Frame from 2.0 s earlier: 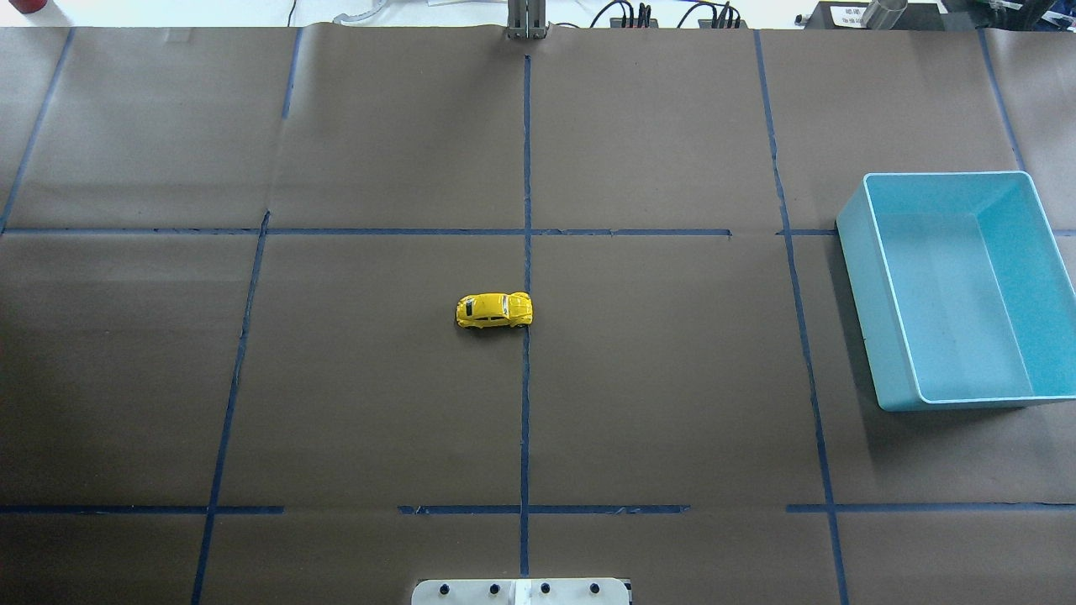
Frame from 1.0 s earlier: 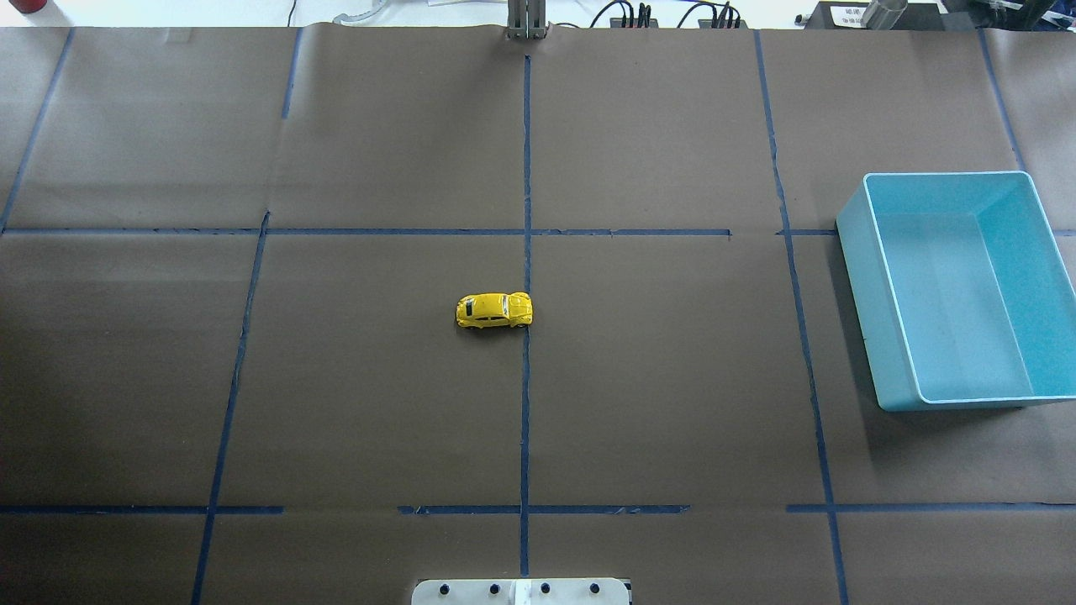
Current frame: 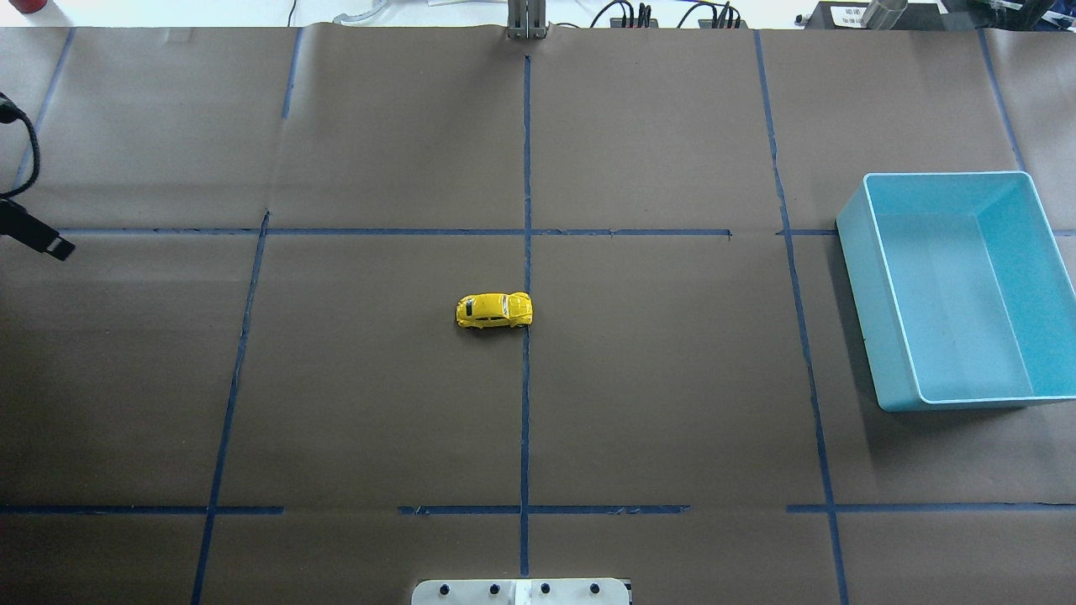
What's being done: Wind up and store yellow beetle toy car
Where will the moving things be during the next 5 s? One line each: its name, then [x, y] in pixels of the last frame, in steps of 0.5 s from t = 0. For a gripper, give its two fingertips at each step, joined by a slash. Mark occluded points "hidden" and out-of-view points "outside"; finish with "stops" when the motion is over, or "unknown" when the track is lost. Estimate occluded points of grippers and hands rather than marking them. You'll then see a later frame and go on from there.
left gripper: [64, 257]/[71, 249] [229, 295]/[239, 285] [398, 380]/[408, 369] [512, 368]/[516, 351] [528, 348]/[528, 324] [523, 333]/[523, 299] [523, 326]/[523, 283] [512, 327]/[512, 283] [502, 328]/[502, 284] [502, 329]/[502, 290] [502, 330]/[502, 297]

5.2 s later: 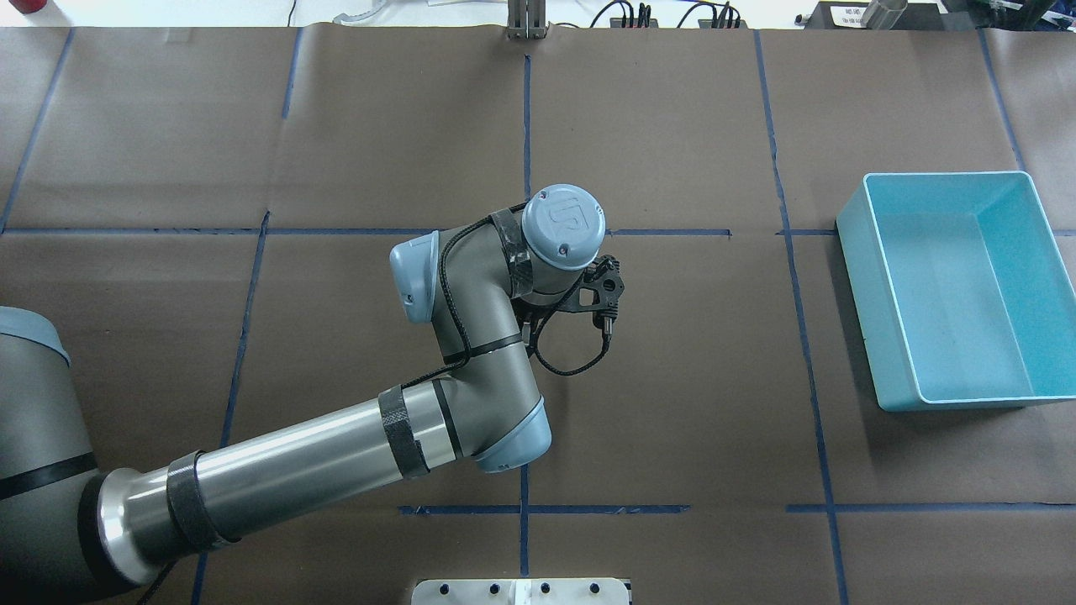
yellow beetle toy car: hidden hidden hidden [536, 300] [542, 300] [534, 301] [529, 301] [524, 302] [516, 300] [498, 300] [472, 302]
left gripper: [503, 331]/[503, 299] [511, 327]/[511, 297] [528, 322]/[528, 292] [550, 317]/[550, 287] [556, 317]/[556, 286] [549, 319]/[549, 288] [544, 319]/[544, 289] [540, 319]/[540, 289] [530, 317]/[530, 287] [511, 317]/[511, 287] [485, 319]/[485, 288]

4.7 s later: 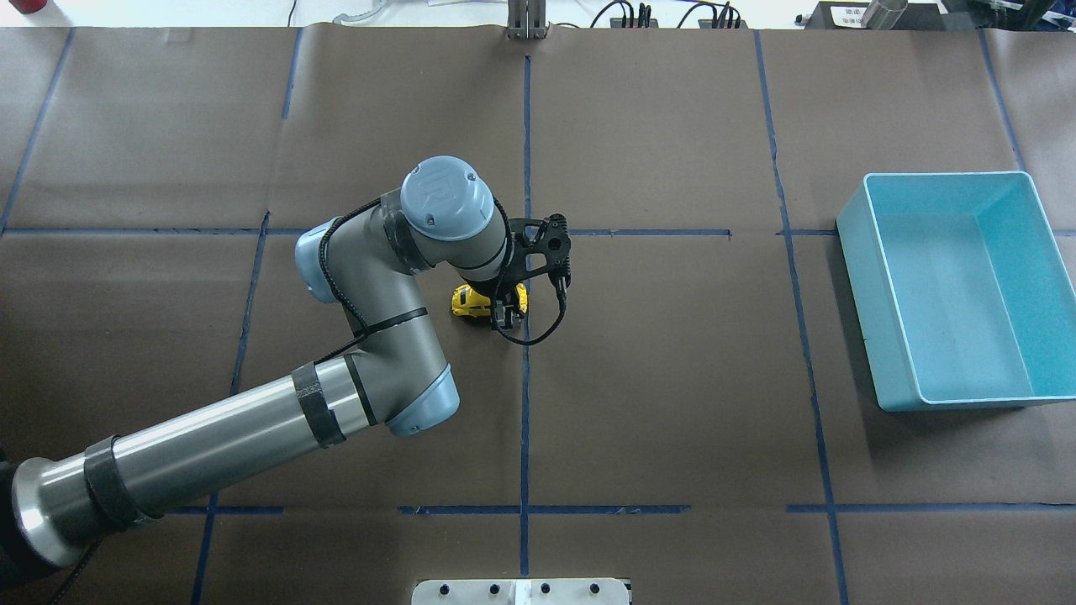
yellow beetle toy car: [489, 301] [461, 302] [453, 304] [504, 302] [682, 295] [808, 291] [818, 291] stops
left gripper: [503, 318]/[503, 287] [474, 319]/[474, 289] [463, 323]/[463, 288] [456, 327]/[456, 286] [457, 330]/[457, 283] [450, 330]/[450, 279] [425, 322]/[427, 271] [373, 289]/[376, 245] [306, 240]/[309, 208] [257, 205]/[261, 181] outside
right gripper: outside outside outside outside outside outside outside outside outside [878, 225]/[870, 210] [873, 272]/[866, 242]

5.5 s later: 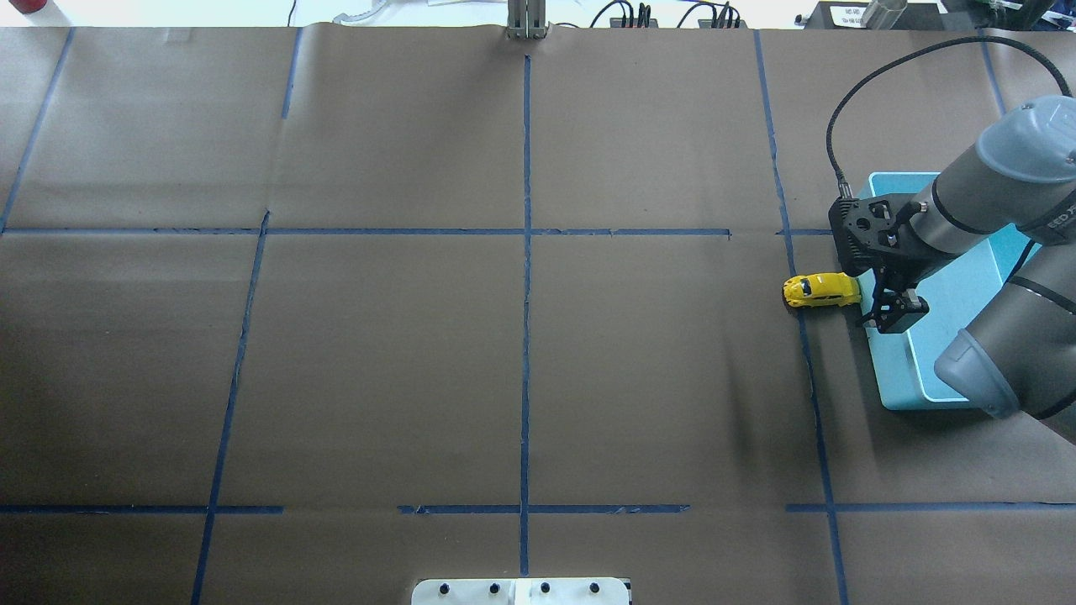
yellow beetle toy car: [822, 291] [822, 291] [822, 291] [822, 291] [822, 291] [822, 295] [819, 290] [836, 263] [903, 240] [1009, 267] [995, 277]
right gripper: [868, 323]/[863, 276] [847, 321]/[844, 272] [841, 314]/[837, 267] [841, 314]/[837, 267] [835, 319]/[832, 272] [831, 316]/[828, 279] [828, 305]/[824, 275] [844, 280]/[841, 248] [912, 258]/[908, 224] [1023, 286]/[1016, 251] [1005, 294]/[1000, 260]

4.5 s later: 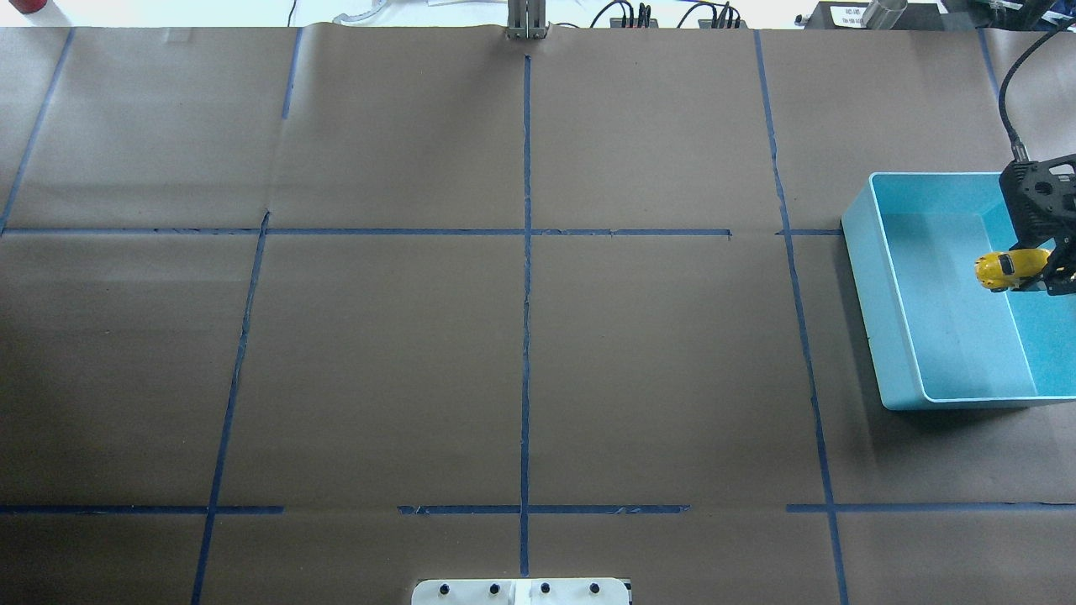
yellow beetle toy car: [1015, 269] [994, 277] [952, 306] [947, 317] stops
right gripper: [1029, 287]/[1022, 252] [1004, 294]/[999, 260] [962, 322]/[959, 290] [963, 333]/[957, 292] [968, 333]/[961, 286] [1042, 276]/[1051, 211] outside outside outside outside outside

